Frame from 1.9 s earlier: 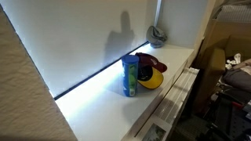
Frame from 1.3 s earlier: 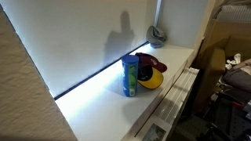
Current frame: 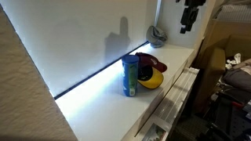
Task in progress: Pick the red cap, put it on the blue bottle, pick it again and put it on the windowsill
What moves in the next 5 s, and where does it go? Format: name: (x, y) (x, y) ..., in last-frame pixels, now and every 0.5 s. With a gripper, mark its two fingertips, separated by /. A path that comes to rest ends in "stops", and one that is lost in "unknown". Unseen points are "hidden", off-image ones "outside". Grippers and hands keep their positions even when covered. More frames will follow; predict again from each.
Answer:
gripper: (188, 31)/(184, 33) (186, 34)/(179, 36) (181, 27)/(174, 28) (172, 26)/(164, 28) (165, 44)/(158, 48) (144, 36)/(136, 37) (154, 33)/(146, 37) (153, 35)/(146, 39) (151, 38)/(144, 43) (151, 49)/(145, 54) (146, 48)/(138, 52)

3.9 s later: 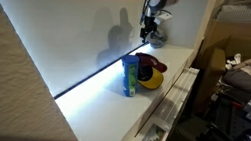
dark red cap: (149, 63) (149, 63) (149, 63) (149, 63) (149, 63) (149, 63) (149, 63) (148, 63) (147, 56) (145, 32) (139, 21)
gripper: (151, 38)/(144, 43) (151, 49)/(145, 55) (147, 48)/(140, 52) (145, 49)/(137, 52) (147, 54)/(139, 57) (147, 56)/(139, 59) (146, 58)/(140, 61) (144, 60)/(142, 60) (146, 55)/(145, 55) (146, 27)/(146, 27) (143, 10)/(142, 11)

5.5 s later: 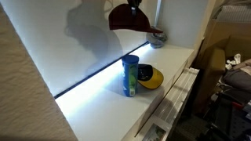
dark red cap: (131, 19) (133, 22) (139, 30) (135, 43) (132, 57) (131, 63) (131, 63) (131, 63) (131, 63) (132, 67) (133, 70)
gripper: (135, 14)/(134, 14) (136, 15)/(136, 16) (143, 22)/(143, 23) (129, 46)/(129, 47) (131, 47)/(127, 50) (131, 47)/(127, 50) (131, 47)/(127, 50) (131, 47)/(127, 50) (127, 42)/(120, 46) (120, 18)/(100, 22) (122, 22)/(102, 25)

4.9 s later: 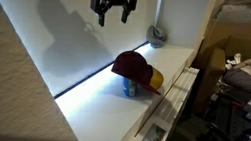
gripper: (122, 21)/(102, 24) (124, 25)/(104, 27) (132, 34)/(113, 37) (142, 42)/(125, 48) (142, 40)/(125, 46) (140, 50)/(122, 55) (141, 54)/(124, 61) (142, 55)/(124, 62) (142, 59)/(125, 66) (140, 59)/(123, 65) (135, 59)/(127, 62)

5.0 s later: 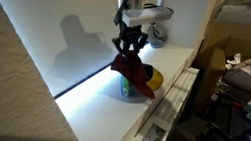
dark red cap: (131, 72) (132, 73) (125, 42) (132, 11) (149, 5) (158, 21) (160, 37) (152, 40) (149, 46) (156, 54) (157, 61)
gripper: (135, 59)/(127, 62) (131, 61)/(130, 61) (128, 32)/(127, 32) outside outside (162, 7)/(161, 8) (163, 26)/(162, 26) (151, 31)/(151, 31) (149, 37)/(149, 37) (151, 44)/(150, 44) (152, 45)/(148, 45)

